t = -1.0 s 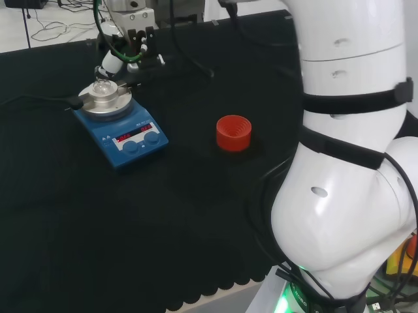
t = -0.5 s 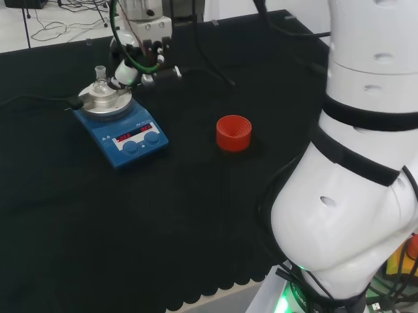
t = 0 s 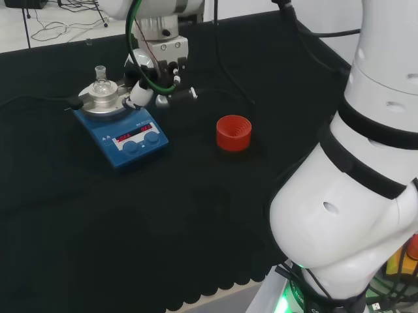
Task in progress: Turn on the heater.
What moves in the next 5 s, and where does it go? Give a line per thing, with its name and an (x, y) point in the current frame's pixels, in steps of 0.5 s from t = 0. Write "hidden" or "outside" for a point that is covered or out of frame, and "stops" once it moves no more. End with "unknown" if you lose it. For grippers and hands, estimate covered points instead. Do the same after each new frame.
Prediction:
robot's hand: (129, 94) (150, 117) (146, 117) (146, 143) (148, 146) (151, 143) (154, 143) (155, 143) (154, 145) stops

